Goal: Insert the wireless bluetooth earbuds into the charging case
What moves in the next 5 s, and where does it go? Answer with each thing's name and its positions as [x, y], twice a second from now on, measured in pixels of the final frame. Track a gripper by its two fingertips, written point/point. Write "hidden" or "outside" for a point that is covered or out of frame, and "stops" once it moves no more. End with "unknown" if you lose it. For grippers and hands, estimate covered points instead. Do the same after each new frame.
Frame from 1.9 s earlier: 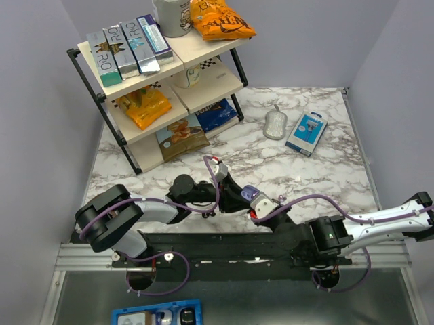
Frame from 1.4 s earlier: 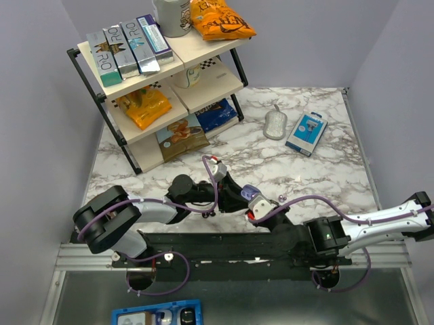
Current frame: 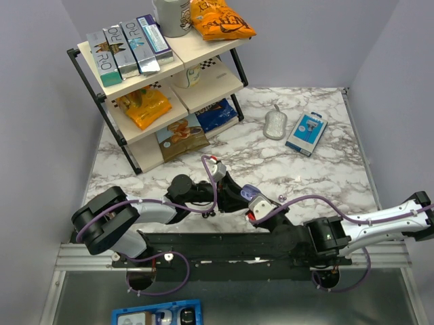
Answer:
purple charging case: [250, 193] [246, 197] [243, 201] [240, 212] [235, 217] [237, 220] [237, 221] [237, 221] stops
second purple earbud: hidden hidden [246, 205] [243, 216] [238, 220] [240, 224] [240, 225] [240, 225] [241, 225] stops
robot's left gripper: [254, 197]/[254, 204] [254, 197]/[254, 204] [247, 204]/[248, 210] [245, 213]/[245, 221] [240, 218]/[240, 226] [241, 222]/[242, 230] [241, 222]/[242, 230] [242, 223]/[243, 231] [242, 223]/[243, 231] stops
robot's right gripper: [255, 195]/[258, 193] [257, 195]/[264, 189] [304, 167]/[319, 165] [272, 156]/[288, 154] [278, 183]/[286, 183] [275, 196]/[283, 197] [275, 197]/[284, 198] [277, 197]/[283, 198] [275, 194]/[279, 194] [271, 191]/[277, 192] [269, 182]/[278, 183]

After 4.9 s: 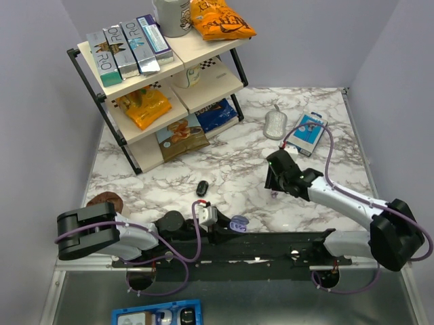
purple earbud: [274, 194] [274, 195] hidden hidden hidden [259, 184] [258, 183] [258, 183] [258, 183] hidden hidden
robot's right gripper: [267, 182]/[277, 184] [272, 189]/[278, 189] [268, 190]/[274, 190] [268, 190]/[272, 191] [267, 190]/[268, 191] [255, 176]/[256, 177] [252, 175]/[259, 179] [257, 169]/[260, 169] [257, 186]/[261, 185] [253, 184]/[258, 183] [253, 184]/[257, 182]

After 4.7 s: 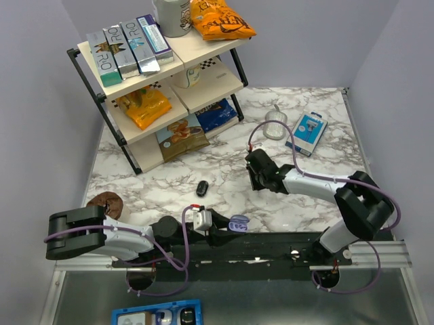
purple charging case: [238, 223] [238, 224] [239, 224] [239, 224] [237, 220] [231, 209] [229, 204] [238, 210] [239, 217] [239, 224] [239, 226]
purple earbud: hidden hidden hidden hidden hidden [256, 174] [258, 192] [253, 208] [249, 216] [246, 221] [245, 222]
second purple earbud: [241, 227] [242, 227] [242, 228] [242, 228] [241, 224] [235, 212] [233, 206] [241, 214] [242, 222] [240, 229] [240, 231]
robot's left gripper: [243, 225]/[244, 233] [243, 225]/[244, 233] [243, 225]/[244, 234] [243, 225]/[244, 234] [243, 224]/[244, 232] [233, 207]/[237, 215] [230, 203]/[234, 210] [245, 211]/[246, 220] [243, 219]/[242, 228] [242, 227]/[239, 235] [240, 231]/[237, 239]
robot's right gripper: [253, 183]/[257, 182] [253, 183]/[257, 182] [256, 182]/[256, 181] [257, 179]/[257, 179] [256, 173]/[256, 173] [259, 176]/[259, 176] [262, 196]/[262, 196] [256, 214]/[256, 214] [254, 218]/[254, 218] [250, 222]/[250, 222] [249, 225]/[249, 225]

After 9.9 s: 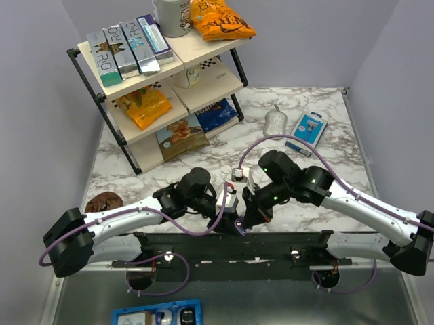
purple charging case: [241, 225] [242, 224] [242, 223] [242, 221] [243, 221] [245, 220] [249, 213] [253, 203] [256, 194] [255, 190] [255, 189]
purple earbud: [239, 223] [240, 222] [241, 221] [241, 221] [242, 220] [244, 219] [247, 213] [251, 203] [253, 195] [253, 191] [252, 190]
second purple earbud: [242, 230] [243, 229] [243, 227] [243, 226] [244, 226] [247, 225] [251, 218] [256, 207] [259, 198] [257, 194] [257, 193]
robot's left gripper: [243, 227]/[241, 235] [243, 221]/[241, 229] [245, 218]/[243, 226] [246, 223]/[244, 231] [247, 222]/[245, 230] [247, 222]/[246, 230] [252, 218]/[251, 226] [258, 208]/[258, 216] [260, 195]/[261, 203] [259, 191]/[260, 199] [258, 190]/[260, 198]
robot's right gripper: [243, 227]/[243, 227] [243, 226]/[243, 226] [243, 226]/[243, 226] [244, 225]/[244, 225] [245, 222]/[245, 222] [246, 217]/[247, 213] [251, 206]/[258, 194] [261, 194]/[265, 188] [260, 194]/[262, 190] [258, 197]/[258, 197] [253, 200]/[253, 200]

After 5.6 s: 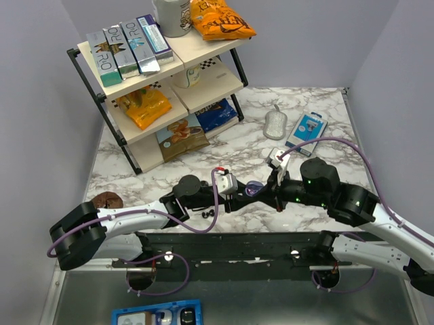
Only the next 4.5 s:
purple charging case: [254, 190] [253, 191] [253, 192] [254, 193] [256, 196] [255, 197] [252, 196] [248, 195] stops
purple earbud: [250, 191] [250, 192] [250, 193] [251, 195] [252, 197] [251, 198] [247, 198] [244, 197] hidden hidden
robot's left gripper: [256, 191]/[258, 199] [257, 192]/[258, 200] [257, 194]/[259, 202] [257, 194]/[259, 202] [258, 197]/[260, 206] [258, 199]/[260, 208] [254, 200]/[255, 208] [252, 197]/[253, 205] stops
robot's right gripper: [253, 196]/[253, 196] [253, 195]/[253, 195] [255, 194]/[255, 194] [255, 194]/[255, 194] [254, 192]/[254, 192] [264, 174]/[264, 174] [253, 176]/[262, 171] [253, 181]/[257, 178] [251, 185]/[255, 181] [249, 190]/[252, 186]

